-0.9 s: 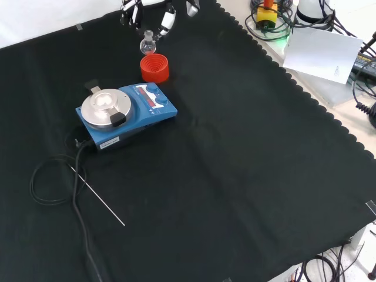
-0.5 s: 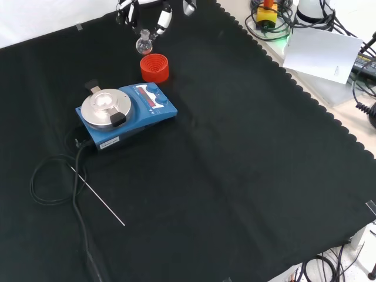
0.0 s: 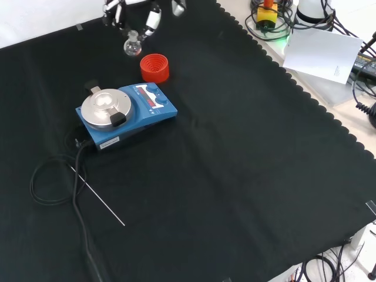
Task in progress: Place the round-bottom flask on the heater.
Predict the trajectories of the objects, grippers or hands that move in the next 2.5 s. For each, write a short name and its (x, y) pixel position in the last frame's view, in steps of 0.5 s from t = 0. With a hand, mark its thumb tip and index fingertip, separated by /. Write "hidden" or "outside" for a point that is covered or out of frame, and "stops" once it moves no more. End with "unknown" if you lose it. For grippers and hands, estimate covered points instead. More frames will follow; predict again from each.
clear round-bottom flask: (133, 45) (109, 53) (99, 71) (100, 84) (101, 92) (101, 95)
five-fingered robot hand: (139, 39)/(127, 35) (116, 46)/(103, 43) (106, 64)/(92, 61) (106, 77)/(92, 75) (106, 85)/(92, 83) (107, 87)/(93, 85)

